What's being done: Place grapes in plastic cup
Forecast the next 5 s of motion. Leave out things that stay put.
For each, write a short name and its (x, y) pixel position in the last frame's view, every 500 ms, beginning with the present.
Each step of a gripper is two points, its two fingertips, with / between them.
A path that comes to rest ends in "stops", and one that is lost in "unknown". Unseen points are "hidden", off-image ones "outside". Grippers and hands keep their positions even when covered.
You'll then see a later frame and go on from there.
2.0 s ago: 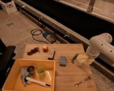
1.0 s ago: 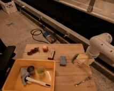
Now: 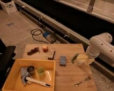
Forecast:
robot's right gripper: (88, 65)/(85, 54) (85, 62)/(83, 51) (73, 57)/(70, 47) (64, 55)/(59, 46) (64, 55)/(59, 46) (60, 54)/(55, 46) (50, 54)/(44, 47) (42, 55)/(36, 48) (38, 55)/(31, 49) (38, 55)/(31, 49) (37, 53)/(30, 48)

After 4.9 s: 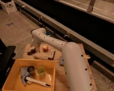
bunch of dark red grapes: (33, 51) (33, 51) (33, 52) (32, 52) (32, 52) (30, 51) (29, 49) (32, 50) (37, 55) (38, 56) (38, 58)
robot's right gripper: (37, 53)/(31, 48) (37, 53)/(30, 48) (36, 55)/(30, 49) (35, 53)/(33, 51) (33, 53)/(33, 53) (32, 52)/(32, 52) (30, 48)/(30, 48) (34, 48)/(33, 48) (40, 54)/(39, 53) (40, 54)/(40, 54) (40, 55)/(40, 54)

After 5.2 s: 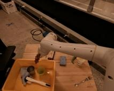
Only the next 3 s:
bunch of dark red grapes: (37, 59) (37, 68) (37, 72) (37, 71) (37, 70) (38, 70) (40, 69)
robot's right gripper: (40, 56)/(40, 56) (40, 66)/(39, 65) (40, 70)/(40, 70) (42, 72)/(40, 67) (41, 74)/(35, 62) (42, 72)/(36, 60) (51, 67)/(44, 54)

